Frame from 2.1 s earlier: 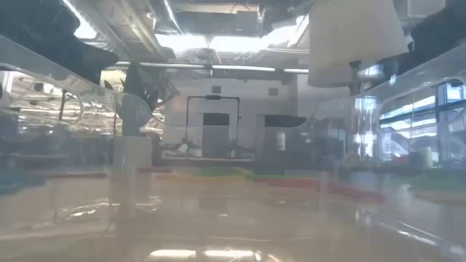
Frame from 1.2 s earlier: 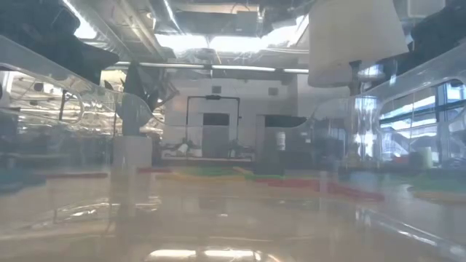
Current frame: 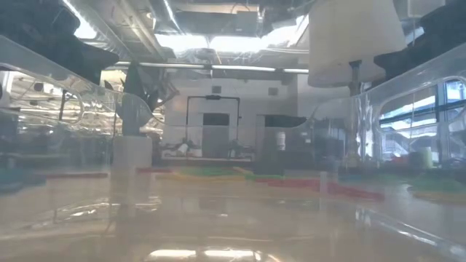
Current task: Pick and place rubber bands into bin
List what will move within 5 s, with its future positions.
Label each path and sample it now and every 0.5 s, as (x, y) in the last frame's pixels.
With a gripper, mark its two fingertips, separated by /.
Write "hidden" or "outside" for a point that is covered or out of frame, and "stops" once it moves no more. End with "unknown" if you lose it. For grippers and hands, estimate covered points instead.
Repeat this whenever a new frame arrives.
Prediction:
wide black rubber band: (269, 169) (269, 169) (269, 169) (269, 169) (269, 169) (269, 169) (269, 169) (270, 169) (284, 163) (286, 130) (276, 81)
robot's right gripper: (377, 50)/(376, 50) (377, 50)/(376, 51) (369, 53)/(369, 54) (361, 47)/(361, 47) (316, 55)/(316, 55) (268, 101)/(268, 101) (268, 145)/(275, 145) (267, 150)/(272, 149) (289, 174)/(289, 174) (295, 105)/(295, 105) (275, 81)/(275, 81)

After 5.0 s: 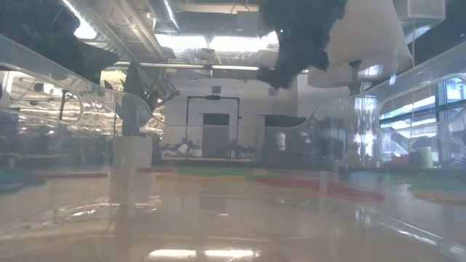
wide black rubber band: (275, 78) (282, 7) hidden (225, 165) (238, 195) stops
robot's right gripper: (272, 77)/(272, 77) outside (173, 37)/(174, 37) (234, 171)/(239, 171) (229, 127)/(248, 134) outside (321, 39)/(320, 40) (397, 89)/(396, 89) (401, 94)/(400, 95) (379, 98)/(379, 99) (373, 103)/(373, 103)

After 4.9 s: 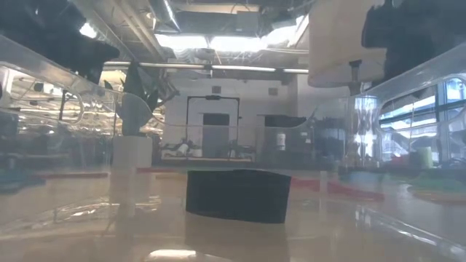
red rubber band: (73, 175) (73, 175) (73, 175) (73, 175) (73, 175) (73, 175) (73, 175) (74, 175) (98, 141) (198, 74) (368, 31)
robot's left gripper: (117, 53)/(117, 52) (135, 65)/(135, 65) (112, 113)/(112, 112) (96, 159)/(97, 163) (84, 182)/(84, 183) (104, 134)/(104, 134) (84, 156)/(84, 156) (73, 185)/(74, 187) (122, 130)/(122, 130) outside outside
robot's right gripper: (374, 100)/(374, 100) (367, 90)/(367, 90) (380, 72)/(380, 72) (388, 69)/(388, 69) (389, 67)/(389, 67) (381, 70)/(381, 70) (379, 71)/(378, 71) (379, 71)/(379, 71) (379, 70)/(378, 72) (381, 74)/(380, 75) (395, 95)/(394, 96)

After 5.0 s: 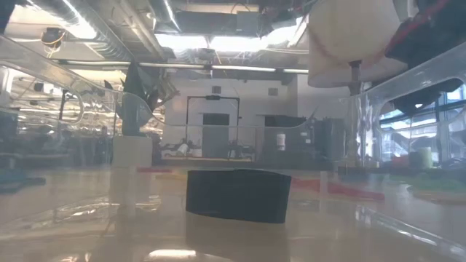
wide black rubber band: (238, 196) (238, 196) (213, 198) (213, 194) (214, 191) stops
red rubber band: (368, 31) (217, 124) (193, 166) (208, 186) (223, 206) (226, 210) stops
blue rubber band: (361, 177) (361, 177) (361, 177) (361, 177) (361, 177) (361, 177) (361, 177) (361, 177) (361, 177) (359, 165) (304, 89)
robot's left gripper: outside (202, 77)/(202, 77) (202, 215)/(205, 219) (225, 89)/(242, 74) (270, 39)/(270, 38) (200, 65)/(200, 65) (129, 80)/(129, 80) (103, 71)/(103, 71) (102, 59)/(102, 59) (89, 54)/(89, 54) (89, 54)/(89, 54)
robot's right gripper: (395, 95)/(394, 96) (401, 95)/(400, 97) (404, 95)/(403, 96) (407, 95)/(405, 96) (400, 86)/(398, 87) (354, 93)/(354, 93) (336, 152)/(339, 153) (341, 177)/(347, 176) (348, 172)/(352, 171) (354, 175)/(354, 174) (321, 52)/(321, 52)

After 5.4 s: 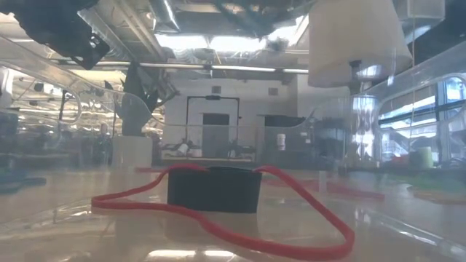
blue rubber band: (249, 16) (281, 102) (288, 195) (299, 199) stops
robot's left gripper: (89, 54)/(89, 54) (86, 59)/(86, 59) (86, 59)/(86, 59) (86, 59)/(86, 59) (90, 52)/(90, 52) (110, 48)/(109, 48) (131, 77)/(130, 77) (143, 81)/(143, 81) (151, 126)/(151, 125) (154, 160)/(152, 162) (142, 173)/(142, 173)
robot's right gripper: outside (251, 120)/(251, 120) (235, 118)/(268, 129) (209, 30)/(239, 49) (312, 62)/(312, 62) (361, 106)/(362, 106) (401, 141)/(401, 142) (380, 140)/(380, 141) (367, 130)/(367, 132) (358, 129)/(360, 132) (339, 121)/(342, 124)

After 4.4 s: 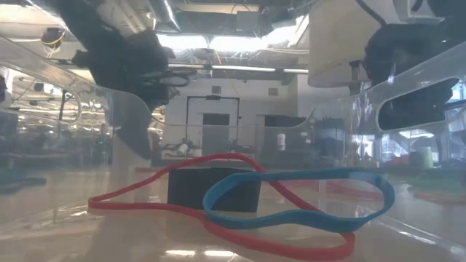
red rubber band: (154, 170) (154, 170) (148, 147) (184, 93) (199, 124) (214, 156) (226, 181) stops
robot's left gripper: (153, 156)/(152, 158) (143, 177)/(142, 177) (138, 128)/(138, 128) (181, 52)/(181, 52) outside (253, 73)/(254, 73) (234, 170)/(237, 174) (225, 33)/(230, 8) (190, 20)/(190, 20) (134, 43)/(134, 43) (95, 24)/(95, 23)
robot's right gripper: (361, 129)/(363, 132) (341, 122)/(344, 125) (341, 122)/(343, 125) (396, 129)/(397, 133) (457, 133)/(454, 137) (458, 132)/(455, 136) (458, 133)/(456, 137) (459, 136)/(456, 139) (458, 131)/(455, 133) outside outside

